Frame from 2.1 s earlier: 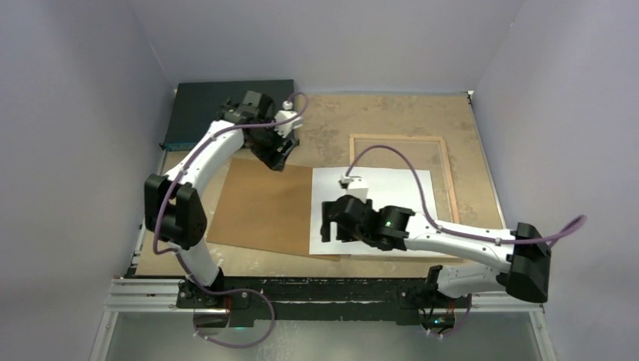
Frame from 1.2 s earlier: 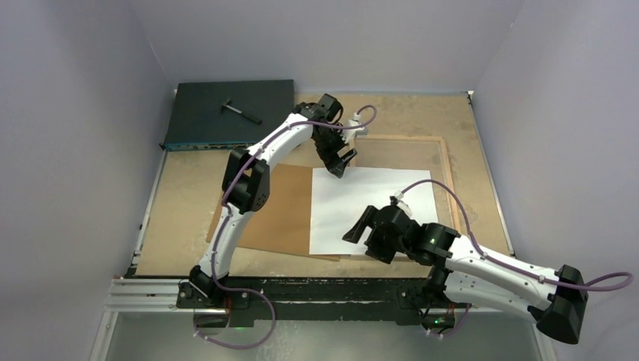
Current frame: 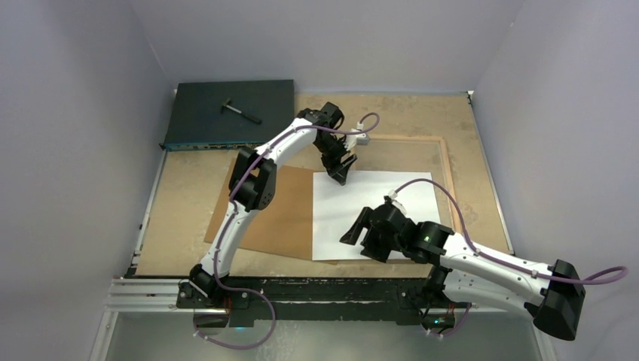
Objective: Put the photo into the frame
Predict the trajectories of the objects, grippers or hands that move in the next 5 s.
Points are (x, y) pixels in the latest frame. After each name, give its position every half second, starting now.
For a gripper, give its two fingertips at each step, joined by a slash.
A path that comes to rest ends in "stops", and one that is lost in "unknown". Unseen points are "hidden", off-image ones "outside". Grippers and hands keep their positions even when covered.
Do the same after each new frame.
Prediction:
white photo sheet: (375, 214) (377, 219) (378, 220) (378, 221) (378, 222) (377, 229) (375, 232) stops
robot's left gripper: (341, 172)/(345, 184) (340, 175)/(343, 183) (341, 175)/(346, 183) (341, 172)/(348, 183) (341, 180)/(346, 187) (333, 193)/(335, 197) (322, 190)/(324, 192) (326, 187)/(336, 196) (337, 187)/(346, 195) (343, 193)/(349, 200) (345, 195)/(350, 199)
robot's right gripper: (342, 239)/(361, 251) (342, 241)/(360, 252) (343, 243)/(362, 254) (345, 263)/(365, 271) (355, 264)/(373, 276) (360, 257)/(376, 270) (358, 249)/(374, 262) (365, 260)/(386, 275) (362, 261)/(382, 276) stops

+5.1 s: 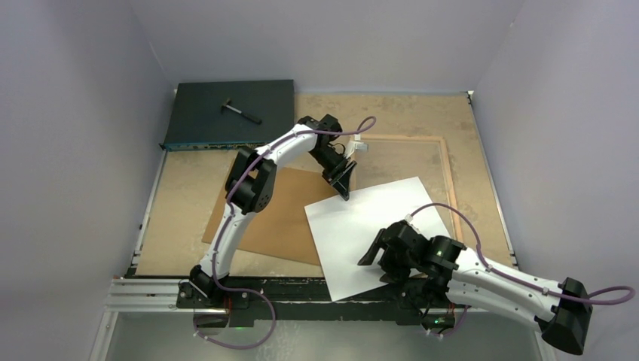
white photo sheet: (377, 235) (377, 235) (372, 229) (362, 214) (359, 210) (357, 207) (356, 207) (355, 207) (350, 202) (354, 199) (361, 198)
robot's left gripper: (346, 195)/(349, 199) (344, 198)/(346, 200) (344, 197)/(344, 197) (325, 184)/(326, 184) (320, 178)/(320, 178) (316, 176)/(317, 175) (315, 179)/(315, 179) (313, 181)/(314, 180) (310, 182)/(311, 182) (311, 187)/(311, 187) (317, 196)/(317, 195)
robot's right gripper: (360, 263)/(380, 278) (359, 263)/(379, 277) (360, 260)/(380, 274) (357, 244)/(376, 259) (362, 237)/(381, 254) (351, 248)/(372, 263) (342, 258)/(359, 272) (340, 252)/(355, 264) (341, 237)/(356, 250) (358, 220)/(372, 235) (375, 219)/(390, 235)

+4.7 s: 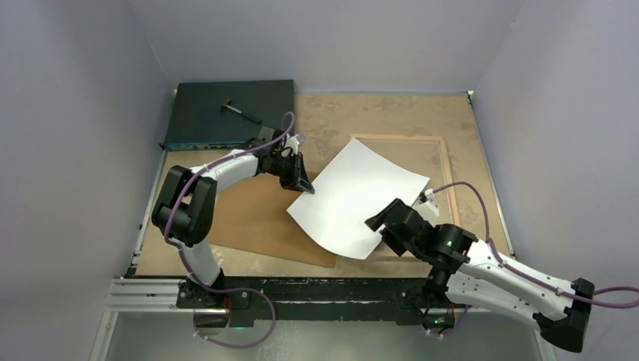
white photo sheet: (357, 198) (365, 198) (374, 196) (380, 195) (381, 193) (388, 195) (395, 197) stops
robot's left gripper: (313, 191)/(314, 191) (323, 201)/(323, 201) (326, 205)/(327, 205) (341, 203)/(342, 203) (332, 191)/(333, 191) (340, 207)/(341, 207) (351, 211)/(355, 211) (346, 206)/(363, 210) (318, 184)/(333, 197) (325, 178)/(337, 201) (337, 188)/(347, 214)
robot's right gripper: (368, 221)/(382, 236) (376, 215)/(394, 231) (387, 196)/(410, 214) (391, 193)/(415, 211) (376, 184)/(400, 201) (367, 194)/(391, 210) (368, 195)/(393, 211) (392, 168)/(414, 188) (388, 166)/(410, 184) (390, 163)/(411, 182) (405, 159)/(423, 181)

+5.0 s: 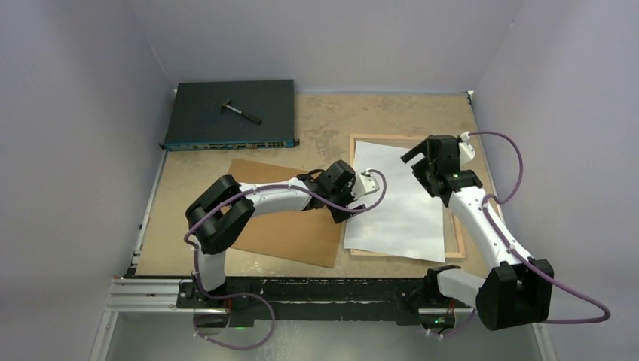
white photo sheet: (396, 199) (396, 199) (396, 199) (396, 199) (396, 199) (374, 193) (363, 188) (363, 185) (365, 185) stops
brown backing board: (278, 211) (259, 209) (245, 207) stops
wooden picture frame: (402, 195) (402, 195) (402, 195) (402, 195) (402, 195) (380, 189) (368, 183) stops
robot's left gripper: (337, 188)/(347, 214) (329, 181)/(340, 207) (302, 176)/(315, 201) (317, 166)/(332, 190) (307, 163)/(325, 184) (301, 171)/(318, 191) (298, 164)/(317, 182) (296, 154)/(316, 170) (275, 171)/(295, 186) (231, 164)/(255, 172) (229, 165)/(253, 173)
robot's right gripper: (406, 158)/(424, 180) (420, 152)/(436, 176) (449, 155)/(462, 180) (457, 167)/(468, 191) (446, 175)/(457, 199) (412, 168)/(424, 190) (408, 164)/(420, 186) (406, 161)/(422, 182) (334, 198)/(360, 205) (280, 218)/(300, 216) (288, 224)/(306, 221)

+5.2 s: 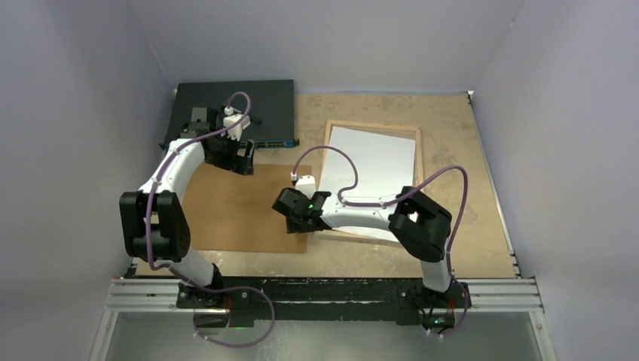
robot's left gripper: (229, 165)/(253, 172) (230, 164)/(253, 172) (230, 166)/(254, 173) (227, 167)/(251, 173) (227, 167)/(250, 173) (227, 168)/(250, 174) (226, 168)/(250, 174) (227, 168)/(250, 174) (213, 168)/(238, 173) (152, 195)/(179, 198) (161, 205)/(185, 208)
robot's right gripper: (295, 225)/(312, 223) (300, 217)/(318, 216) (305, 214)/(322, 214) (299, 212)/(315, 212) (306, 210)/(321, 211) (309, 209)/(325, 210) (314, 210)/(329, 211) (320, 207)/(336, 209) (297, 188)/(316, 190) (281, 203)/(306, 204) (284, 204)/(310, 206)

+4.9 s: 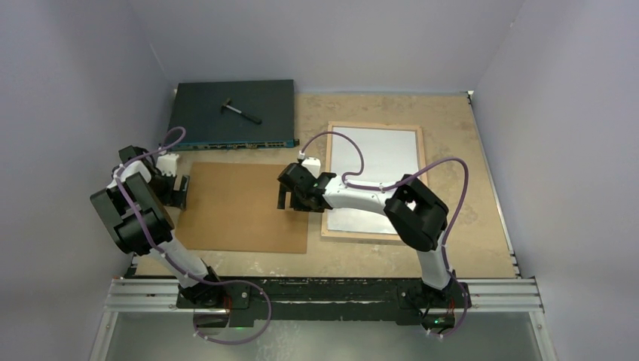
brown backing board: (245, 207) (245, 207) (245, 207) (248, 206) (253, 202) (278, 201) (288, 206) (288, 205) stops
robot's left gripper: (160, 205)/(185, 208) (153, 187)/(176, 191) (157, 198)/(179, 202) (168, 191)/(188, 197) (174, 189)/(191, 196) (208, 183)/(221, 192) (215, 184)/(227, 193) (215, 185)/(228, 194) (217, 186)/(228, 194) (217, 187)/(228, 194) (218, 188)/(232, 197)
robot's right gripper: (284, 204)/(310, 206) (286, 202)/(312, 205) (290, 198)/(316, 202) (285, 196)/(311, 201) (284, 180)/(308, 190) (321, 182)/(342, 196) (333, 191)/(352, 206) (336, 196)/(352, 206) (334, 200)/(348, 209) (334, 187)/(341, 192) (324, 196)/(325, 197)

